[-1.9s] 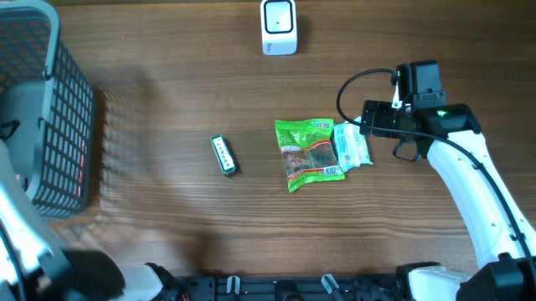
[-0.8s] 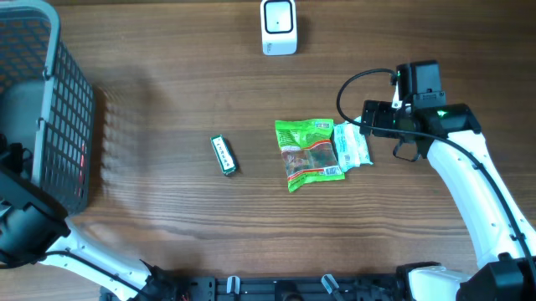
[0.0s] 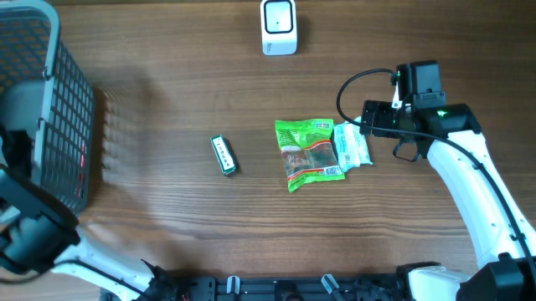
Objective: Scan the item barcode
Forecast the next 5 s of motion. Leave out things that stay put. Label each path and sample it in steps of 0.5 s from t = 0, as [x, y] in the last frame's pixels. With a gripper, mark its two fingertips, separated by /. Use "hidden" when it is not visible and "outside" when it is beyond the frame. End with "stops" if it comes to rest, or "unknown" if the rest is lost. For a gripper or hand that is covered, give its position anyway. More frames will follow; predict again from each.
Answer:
small pink tissue pack: hidden hidden [262, 166] [269, 179] [277, 196] stops
left gripper: [27, 163]/[17, 167] [137, 160]/[128, 168] [248, 158]/[240, 169] [163, 111]/[154, 116] [29, 54]/[18, 50] [35, 101]/[25, 110] [44, 142]/[37, 158] [51, 153]/[46, 167] [54, 153]/[49, 168] [57, 156]/[52, 171] [66, 155]/[61, 170]

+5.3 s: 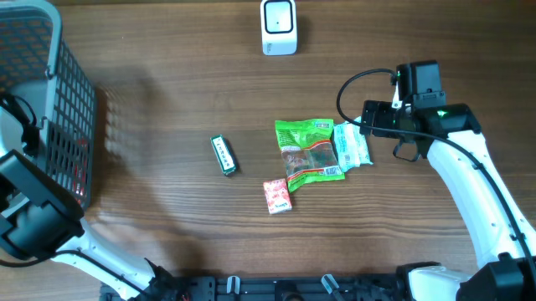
red stick sachet: [79, 167] [64, 158] [56, 153] [41, 139] [61, 100] [182, 83] [224, 86] [240, 81] [250, 82] [259, 85] [269, 107]
left gripper: [71, 155]/[67, 170] [59, 148]/[54, 160] [53, 146]/[48, 155] [40, 135]/[35, 143] [66, 100]/[62, 106] [189, 83]/[187, 88] [231, 85]/[229, 89] [247, 82]/[246, 87] [254, 72]/[244, 83] [258, 59]/[238, 79] [236, 56]/[216, 74]
right gripper: [365, 103]/[361, 133] [365, 103]/[361, 133] [365, 103]/[361, 133] [365, 103]/[361, 133] [365, 103]/[361, 133] [362, 100]/[356, 130] [305, 107]/[304, 119] [248, 110]/[239, 124] [240, 110]/[233, 122] [244, 110]/[243, 117] [259, 126]/[259, 134]

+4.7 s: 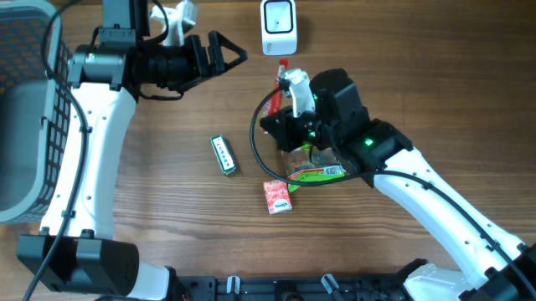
red stick sachet: [275, 94] [265, 115] [254, 136] [247, 153] stops
left gripper: [246, 54]/[219, 72] [229, 57]/[213, 76] [212, 60]/[207, 80] [202, 67]/[208, 90] [204, 73]/[211, 99] stops
right gripper: [262, 120]/[262, 126] [256, 130]/[257, 139] [250, 139]/[253, 152] [245, 147]/[248, 164] [248, 143]/[253, 166] [264, 153]/[269, 178] [299, 146]/[304, 170] [337, 134]/[342, 156] [345, 136]/[350, 154] [358, 122]/[356, 140] [356, 126]/[353, 140]

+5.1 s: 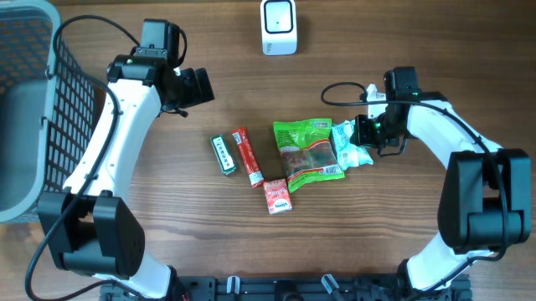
light blue packet: [351, 145] [342, 134] [328, 111] [309, 58] [291, 6] [287, 4] [286, 12] [286, 8] hidden hidden hidden
right gripper: [355, 127]/[353, 140] [346, 123]/[344, 131] [332, 106]/[332, 111] [311, 58]/[313, 62] [289, 10]/[293, 13] [285, 7]/[290, 8] [287, 12]/[292, 13] [294, 6]/[300, 8] [324, 12]/[331, 13] [312, 53]/[319, 59] [299, 94]/[307, 105]

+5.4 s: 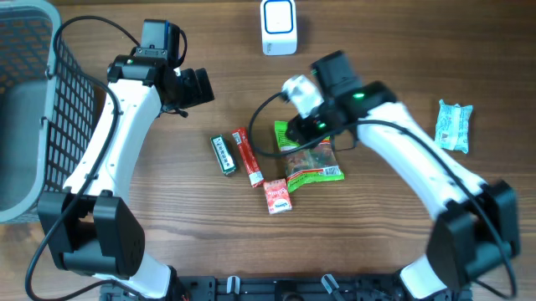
green snack bag: [308, 153] [332, 163] [338, 172] [337, 172] [332, 173] [340, 165] [342, 161] [342, 161] [341, 162] [336, 160] [327, 140]
right gripper: [289, 127]/[297, 141] [328, 144]/[337, 150] [337, 153]/[349, 160] [332, 147]/[339, 167] [323, 166]/[332, 181] [335, 154]/[338, 171] [338, 149]/[340, 167] [338, 146]/[341, 167] [335, 152]/[339, 172] [338, 153]/[339, 162] [334, 136]/[335, 141]

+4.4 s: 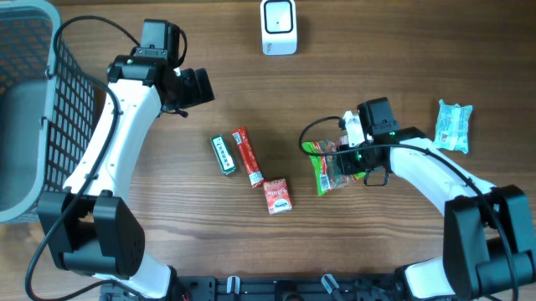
green snack bag: [338, 164] [329, 144] [329, 108] [298, 25] hidden hidden [284, 2] [278, 5] [273, 8] hidden [383, 150]
right gripper: [338, 156]/[340, 166] [335, 140]/[336, 145] [340, 110]/[342, 116] [303, 38]/[307, 41] [290, 11]/[296, 12] [286, 1]/[292, 1] [280, 4]/[286, 5] [276, 8]/[281, 9] [271, 12]/[276, 13] [289, 4]/[296, 4] [359, 112]/[371, 114]

